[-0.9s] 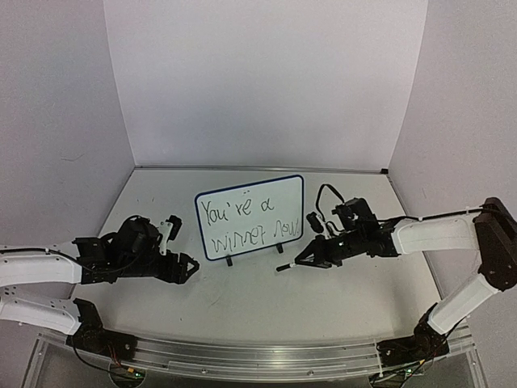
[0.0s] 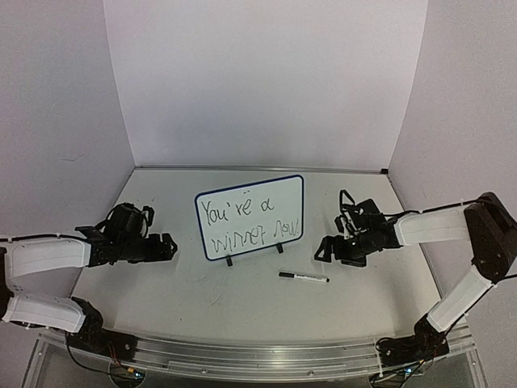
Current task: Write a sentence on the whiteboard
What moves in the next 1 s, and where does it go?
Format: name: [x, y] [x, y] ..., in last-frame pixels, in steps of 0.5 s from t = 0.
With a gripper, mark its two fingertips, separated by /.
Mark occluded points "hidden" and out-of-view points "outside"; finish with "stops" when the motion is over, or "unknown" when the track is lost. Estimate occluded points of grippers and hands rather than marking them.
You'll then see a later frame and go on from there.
left gripper: [177, 249]/[177, 247] [158, 232]/[158, 230] [141, 215]/[140, 213]
right gripper: [315, 259]/[315, 256] [347, 243]/[347, 234] [380, 229]/[380, 213]

